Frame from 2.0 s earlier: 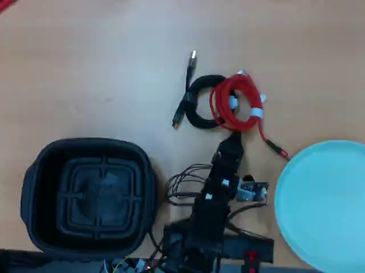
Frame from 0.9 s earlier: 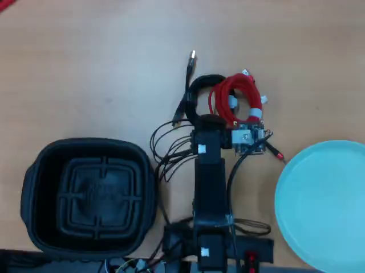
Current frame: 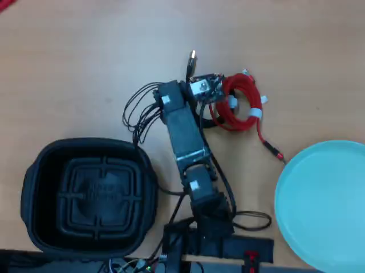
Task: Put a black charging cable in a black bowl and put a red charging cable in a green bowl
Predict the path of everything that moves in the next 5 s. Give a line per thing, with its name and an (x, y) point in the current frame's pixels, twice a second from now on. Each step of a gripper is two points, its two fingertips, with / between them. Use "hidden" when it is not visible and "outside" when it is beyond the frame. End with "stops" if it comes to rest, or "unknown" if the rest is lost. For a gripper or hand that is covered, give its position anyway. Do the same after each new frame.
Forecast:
black charging cable: (206, 99) (206, 99) (206, 99) (205, 99) (203, 99) (198, 99) (183, 96) (180, 103) (190, 120) (192, 123) (192, 123)
red charging cable: (239, 105) (239, 105) (240, 105) (240, 105) (240, 105) (239, 105) (231, 101) (223, 102) stops
black robot gripper: (179, 96)/(185, 115) (187, 93)/(191, 113) (192, 95)/(194, 114) (191, 98)/(193, 113) (190, 102)/(191, 112) (187, 105)/(189, 112) (177, 108)/(179, 115) (176, 121)/(180, 132) (179, 133)/(185, 150) (187, 136)/(192, 153) (188, 132)/(193, 148)

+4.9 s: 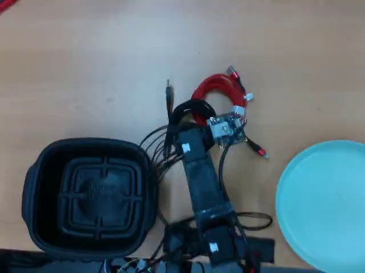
black charging cable: (192, 123) (192, 123) (192, 123) (192, 123) (192, 123) (192, 123) (180, 124) (179, 114) (170, 112) (131, 133) (97, 156)
black robot gripper: (189, 132)/(193, 148) (187, 131)/(192, 148) (182, 140)/(188, 156) (180, 138)/(186, 155) (177, 137)/(184, 154) (175, 135)/(182, 152) (176, 140)/(180, 148) (176, 132)/(179, 138) (172, 133)/(174, 138) (142, 148)/(146, 152) (115, 169)/(119, 173)

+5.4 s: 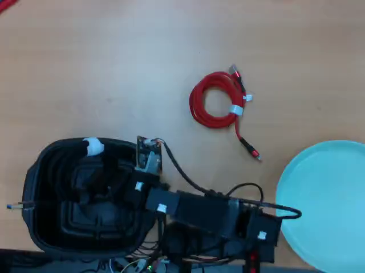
black charging cable: (73, 174) (71, 183) (84, 186) (98, 187) stops
red charging cable: (220, 102) (220, 102) (220, 102) (220, 102) (220, 102) (220, 102) (220, 102) (220, 102) (220, 103) (220, 104) (232, 108)
black robot gripper: (94, 187)/(100, 189) (96, 192)/(101, 194) (101, 189)/(113, 192) (108, 180)/(126, 186) (133, 152)/(147, 164) (174, 119)/(181, 137) (200, 112)/(202, 131) (210, 111)/(210, 130) (209, 113)/(210, 130) (212, 119)/(212, 127) (220, 120)/(220, 126)

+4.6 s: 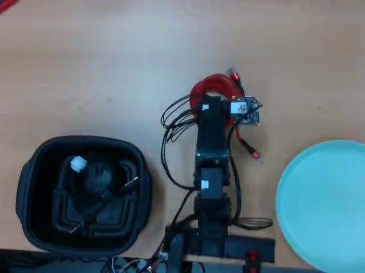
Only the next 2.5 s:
red charging cable: (220, 104) (235, 109) (278, 125) (326, 154) (338, 182) (337, 189)
black robot gripper: (212, 120)/(212, 126) (222, 120)/(222, 126) (260, 138)/(257, 143) (303, 165)/(299, 169) (321, 187)/(315, 189) (321, 192)/(309, 196)

